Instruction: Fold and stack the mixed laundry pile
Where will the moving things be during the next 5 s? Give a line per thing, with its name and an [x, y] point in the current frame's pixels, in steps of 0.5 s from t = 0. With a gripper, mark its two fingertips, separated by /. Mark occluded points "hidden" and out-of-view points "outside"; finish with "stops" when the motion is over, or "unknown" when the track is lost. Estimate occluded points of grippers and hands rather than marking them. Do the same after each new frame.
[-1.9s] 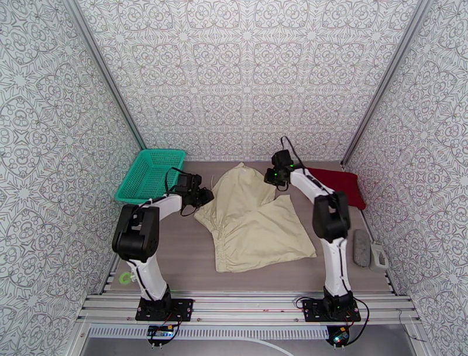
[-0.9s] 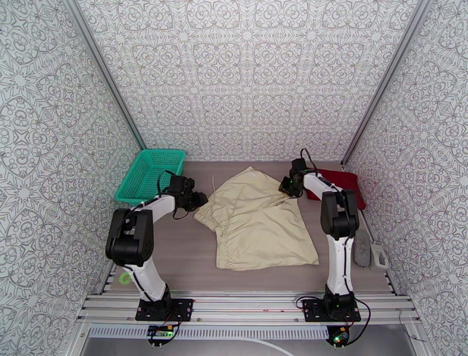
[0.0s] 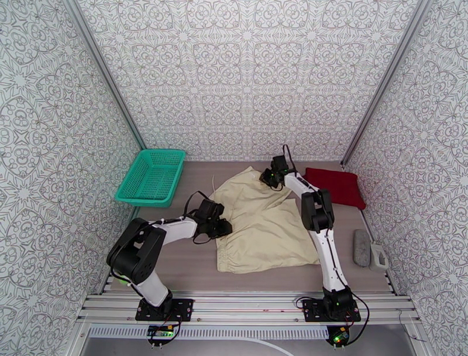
beige shorts: [257, 225] [257, 227] [257, 228] [257, 228] [257, 228] [257, 228] [258, 228] [257, 222] [256, 214] [256, 206] [253, 202]
left gripper: [231, 232]/[227, 227] [230, 234]/[225, 229] [228, 223]/[220, 218] [223, 264]/[216, 257] [225, 271]/[219, 262] [229, 272]/[222, 263] [230, 273]/[227, 267] [229, 262]/[227, 258] [227, 247]/[225, 243] [217, 227]/[216, 224] [210, 219]/[208, 216]
right gripper: [260, 179]/[264, 182] [271, 180]/[275, 185] [279, 182]/[285, 189] [321, 240]/[333, 255] [315, 256]/[326, 273] [312, 259]/[320, 272] [314, 263]/[317, 269] [317, 248]/[319, 251] [320, 226]/[322, 229] [298, 181]/[300, 184] [279, 169]/[281, 172]

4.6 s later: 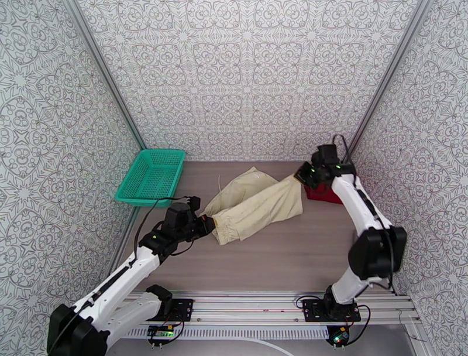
beige shorts: [256, 205] [252, 202] [249, 199] [247, 199] [247, 199] [247, 199] [246, 199] [246, 199] [246, 199] [246, 198] [248, 195]
left gripper: [216, 224]/[214, 221] [209, 218]/[207, 215] [204, 212]/[201, 212] [202, 202]/[195, 212] [208, 200]/[200, 204] [213, 205]/[209, 207] [201, 201]/[193, 208] [194, 211]/[182, 221] [189, 219]/[177, 235] [191, 219]/[181, 241] [205, 215]/[198, 237]
right gripper: [295, 174]/[297, 177] [277, 168]/[279, 171] [261, 164]/[265, 168] [257, 162]/[264, 171] [258, 166]/[264, 172] [260, 174]/[264, 177] [252, 181]/[258, 181] [225, 223]/[222, 211] [215, 241]/[207, 226] [217, 236]/[210, 225] [222, 227]/[218, 220]

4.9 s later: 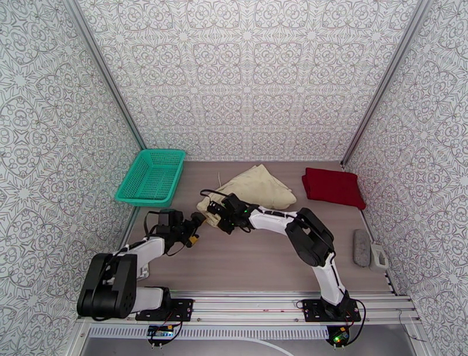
beige shorts: [248, 196] [250, 195] [250, 195] [249, 195] [247, 197] [236, 207] [227, 211] [226, 213] [226, 214] [227, 215] [232, 214]
left gripper: [204, 218]/[195, 240] [209, 209]/[204, 230] [210, 206]/[208, 224] [213, 211]/[212, 219] [211, 211]/[210, 215] [199, 210]/[198, 214] [188, 208]/[186, 211] [190, 205]/[188, 208] [196, 201]/[194, 204] [205, 200]/[203, 202] [217, 201]/[214, 204]
right gripper: [222, 228]/[217, 220] [222, 225]/[218, 219] [222, 224]/[219, 218] [222, 224]/[219, 218] [226, 220]/[227, 208] [226, 206]/[229, 202] [230, 210]/[233, 207] [228, 214]/[231, 211] [219, 219]/[222, 217] [226, 216]/[230, 215] [251, 211]/[256, 215]

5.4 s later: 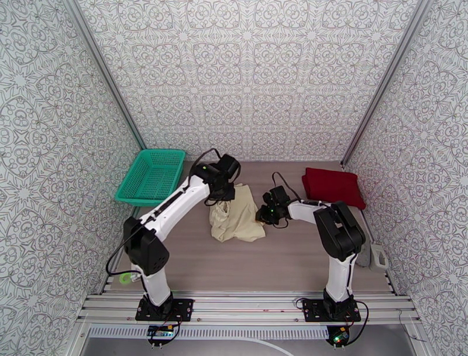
left gripper: [230, 199]/[227, 200] [245, 202]/[242, 203] [239, 209]/[235, 208] [232, 216]/[229, 213] [226, 223]/[222, 218] [238, 216]/[230, 209] [263, 245]/[267, 228] [260, 240]/[264, 228] [257, 235]/[260, 227] [255, 231]/[257, 227] [252, 229]/[255, 224]
right gripper: [257, 218]/[260, 222] [254, 216]/[258, 220] [254, 216]/[257, 217] [253, 216]/[257, 215] [252, 215]/[256, 212] [265, 196]/[276, 201] [280, 209]/[292, 220] [279, 209]/[289, 223] [279, 209]/[287, 225] [275, 208]/[282, 226] [258, 202]/[264, 221]

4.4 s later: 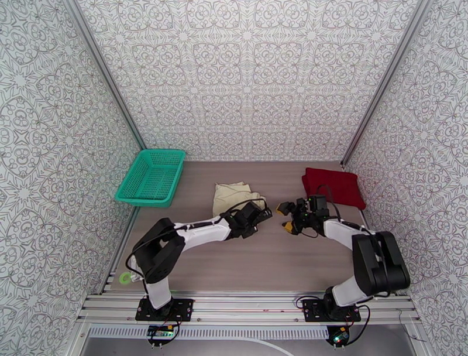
beige shorts: [238, 210] [238, 209] [238, 208] [238, 210] [248, 209] [282, 201] [310, 195] [321, 194] [331, 193] [338, 193] [338, 193]
left gripper: [255, 231]/[257, 227] [253, 229]/[255, 225] [251, 229]/[253, 224] [250, 231]/[252, 222] [246, 227]/[241, 214] [235, 221]/[221, 211] [228, 220]/[213, 212] [226, 217]/[211, 211] [225, 215]/[210, 209] [222, 212]/[206, 207] [217, 209]/[200, 206]
right gripper: [278, 210]/[285, 226] [261, 204]/[267, 222] [250, 201]/[256, 219] [253, 203]/[258, 216] [264, 200]/[266, 204] [284, 189]/[287, 191] [306, 183]/[310, 184] [320, 181]/[325, 182] [334, 180]/[340, 179] [335, 189]/[346, 187] [318, 212]/[340, 213]

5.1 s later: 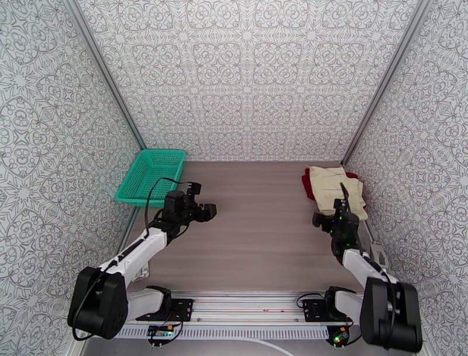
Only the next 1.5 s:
left gripper: [216, 209]/[198, 206] [197, 212]/[175, 212] [186, 211]/[160, 212] [186, 204]/[157, 207]
right gripper: [314, 216]/[339, 218] [307, 209]/[336, 211] [303, 204]/[333, 206] [303, 204]/[333, 206]

